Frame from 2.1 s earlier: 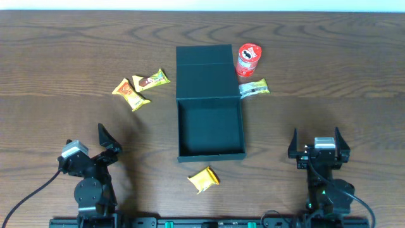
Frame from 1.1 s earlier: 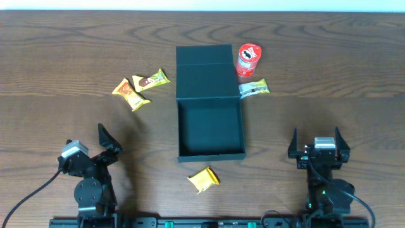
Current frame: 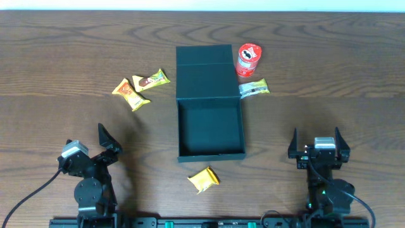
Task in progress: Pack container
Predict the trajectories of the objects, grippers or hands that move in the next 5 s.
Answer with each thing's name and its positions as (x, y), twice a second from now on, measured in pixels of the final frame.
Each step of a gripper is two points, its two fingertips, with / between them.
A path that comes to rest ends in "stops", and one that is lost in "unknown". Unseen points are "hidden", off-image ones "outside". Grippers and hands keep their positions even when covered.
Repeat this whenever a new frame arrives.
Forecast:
left gripper: (68, 140)/(99, 124) (65, 142)/(96, 124) (41, 127)/(80, 110) (35, 13)/(98, 8) (120, 60)/(151, 60) (132, 82)/(160, 71) (137, 89)/(151, 64) (147, 89)/(145, 63) (150, 89)/(147, 69) (149, 83)/(150, 72) (146, 81)/(152, 71)
right gripper: (295, 128)/(337, 127) (295, 127)/(337, 127) (328, 108)/(379, 114) (325, 13)/(387, 13) (259, 63)/(294, 54) (250, 61)/(286, 73) (255, 55)/(288, 83) stops

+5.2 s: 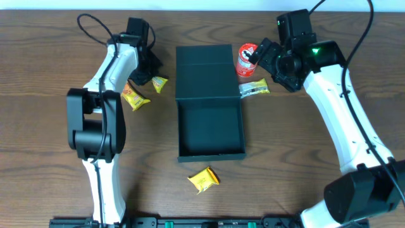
yellow-green snack packet with brown picture: (150, 78) (161, 75) (191, 106) (195, 113) (199, 119) (202, 125) stops
yellow-orange snack packet: (131, 94) (131, 94) (131, 94) (131, 94) (131, 94) (131, 94) (131, 94) (131, 94) (132, 94) (135, 95) (146, 92)
left gripper: (144, 80)/(153, 71) (155, 72)/(166, 70) (186, 100)/(198, 101) (163, 100)/(179, 91) (141, 100)/(159, 81) (118, 100)/(140, 72) (118, 100)/(142, 75) (118, 101)/(140, 80) (122, 99)/(136, 86) (127, 98)/(137, 88) (138, 93)/(149, 85)
right gripper: (255, 56)/(289, 85) (254, 51)/(288, 80) (255, 49)/(288, 79) (258, 51)/(292, 76) (260, 53)/(295, 73) (263, 56)/(299, 70) (262, 59)/(298, 77) (261, 61)/(297, 80) (261, 60)/(297, 79) (261, 59)/(297, 77) (261, 55)/(297, 73)

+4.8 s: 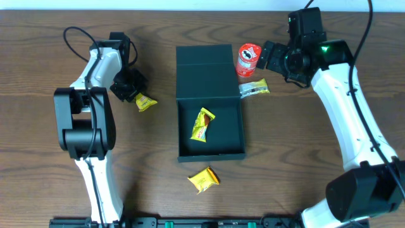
yellow-orange snack packet: (137, 96) (160, 85) (190, 110) (190, 123) (191, 130) stops
left gripper: (129, 98)/(139, 88) (152, 85)/(163, 80) (185, 105)/(197, 106) (185, 120)/(197, 122) (183, 124)/(199, 124) (180, 98)/(206, 102) (180, 74)/(201, 88) (185, 68)/(191, 92) (180, 63)/(181, 88) (177, 61)/(176, 86) (175, 60)/(176, 85)
right gripper: (261, 58)/(297, 76) (261, 51)/(297, 68) (261, 46)/(297, 62) (261, 47)/(297, 63) (262, 49)/(298, 65) (263, 50)/(297, 70) (266, 59)/(288, 95) (258, 69)/(266, 104) (254, 73)/(259, 103) (252, 77)/(255, 102) (252, 79)/(254, 98)

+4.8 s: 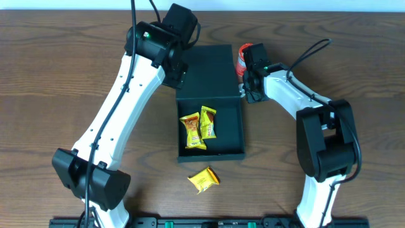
green and white snack bar: (254, 88) (254, 87) (253, 90) (258, 95) (249, 106) (229, 121) (226, 127) stops
left gripper: (176, 60)/(175, 85) (175, 60)/(176, 84) (173, 58)/(178, 82) (168, 58)/(182, 77) (164, 58)/(185, 72) (163, 58)/(186, 70) (162, 58)/(186, 69) (161, 58)/(189, 64) (162, 56)/(193, 58) stops
right gripper: (252, 77)/(254, 100) (252, 82)/(254, 95) (250, 84)/(256, 96) (254, 88)/(264, 97) (246, 99)/(257, 104) (223, 113)/(237, 115) (221, 101)/(248, 102) (238, 75)/(270, 74) (244, 51)/(275, 54) (238, 48)/(270, 52) (234, 48)/(266, 55)

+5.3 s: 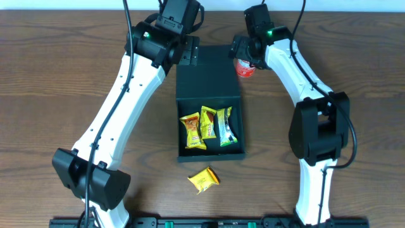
red Pringles can: (248, 60) (251, 56) (254, 52) (252, 60) (240, 89) (224, 115) (207, 128) (202, 127) (205, 127) (207, 127) (213, 123)
right gripper: (233, 51)/(263, 60) (239, 47)/(266, 56) (244, 43)/(268, 53) (249, 46)/(270, 59) (241, 70)/(262, 86) (225, 95)/(246, 110) (210, 109)/(228, 125) (207, 108)/(223, 125) (213, 111)/(222, 132) (218, 115)/(221, 138) (218, 113)/(219, 137)

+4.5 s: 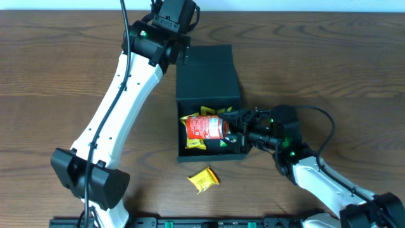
red Pringles can: (207, 127) (213, 123) (218, 118) (216, 113) stops
left gripper: (163, 54)/(185, 58) (163, 54)/(185, 58) (163, 54)/(186, 58) (168, 58)/(193, 62) (191, 74)/(224, 75) (199, 83)/(232, 76) (203, 93)/(237, 87) (207, 103)/(241, 98) (210, 106)/(241, 101) (208, 106)/(236, 106) (208, 106)/(233, 107)
right gripper: (218, 115)/(221, 138) (218, 113)/(219, 137) (221, 110)/(222, 132) (241, 100)/(246, 109) (271, 81)/(276, 88) (285, 66)/(289, 70) (288, 88)/(303, 90) (291, 110)/(317, 110) (291, 114)/(320, 114) stops

